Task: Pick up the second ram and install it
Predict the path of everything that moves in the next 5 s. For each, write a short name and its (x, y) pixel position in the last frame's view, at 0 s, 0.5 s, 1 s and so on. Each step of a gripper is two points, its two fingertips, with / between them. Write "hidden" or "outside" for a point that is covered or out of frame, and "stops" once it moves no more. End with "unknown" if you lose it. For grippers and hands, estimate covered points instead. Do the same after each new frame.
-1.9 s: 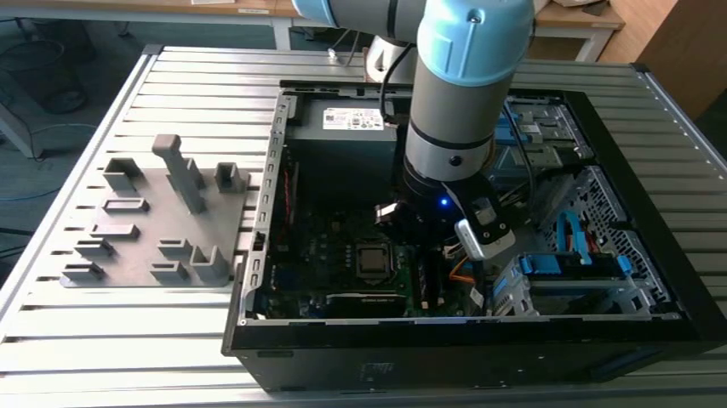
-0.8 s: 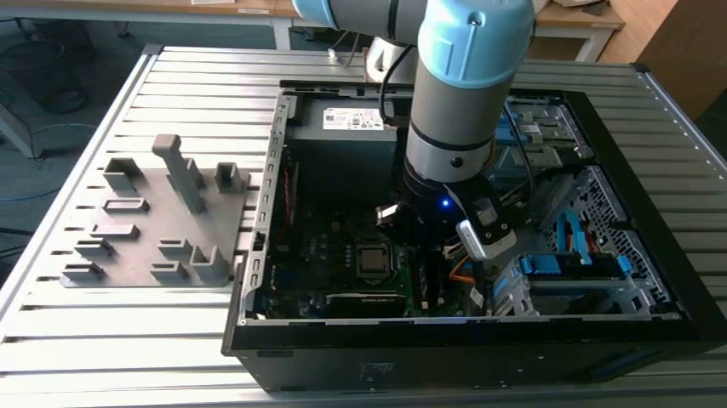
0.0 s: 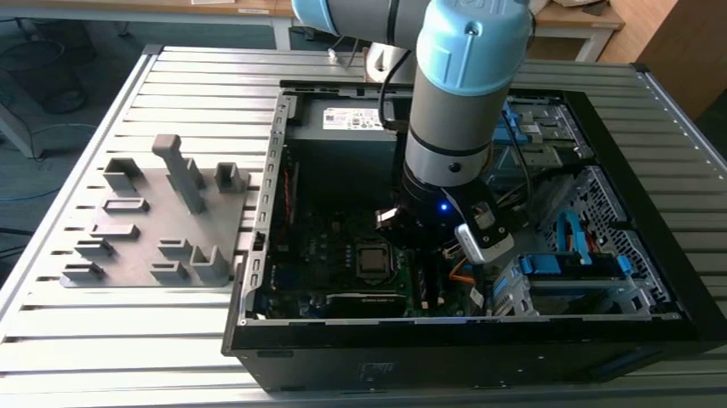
gripper: (421, 258)/(418, 258) (421, 258)/(418, 258) (423, 258)/(415, 258) (425, 252)/(417, 252) (429, 243)/(420, 243) (428, 233)/(427, 233) (428, 232)/(428, 232) (428, 232)/(428, 232) (428, 232)/(428, 232) (426, 232)/(426, 232) (424, 226)/(424, 226)

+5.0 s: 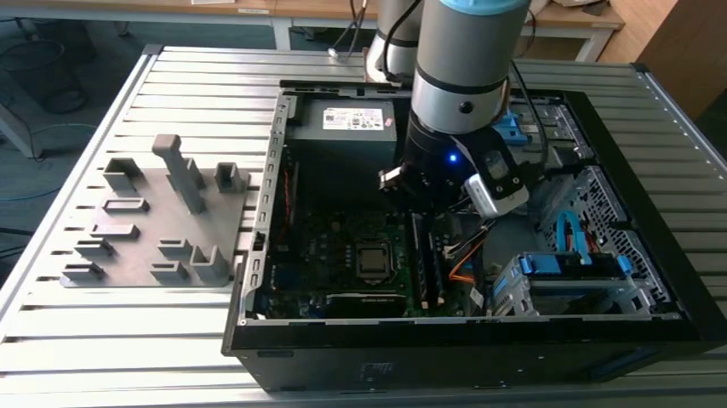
gripper: (424, 226)/(424, 226) (421, 219)/(421, 219) (419, 214)/(419, 214) (418, 216)/(418, 216) (417, 218)/(417, 218) (417, 220)/(417, 220) (417, 218)/(417, 218) (419, 216)/(419, 216) (420, 227)/(420, 227) (421, 239)/(421, 239) (423, 252)/(423, 252)

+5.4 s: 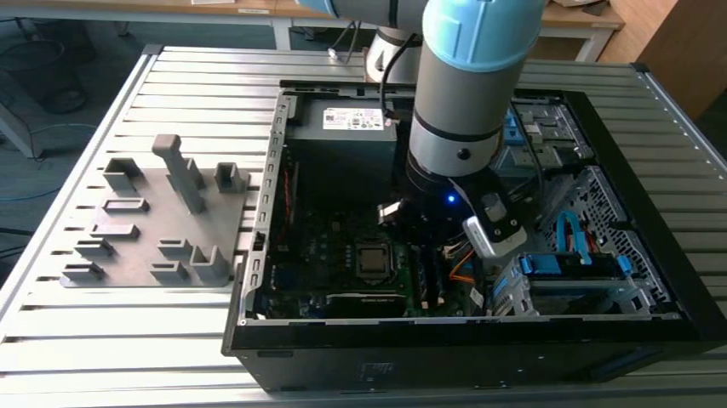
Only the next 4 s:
gripper: (423, 256)/(423, 256) (423, 258)/(423, 258) (422, 260)/(422, 260) (421, 262)/(421, 262) (423, 260)/(422, 260) (423, 253)/(423, 253) (421, 239)/(421, 239) stops

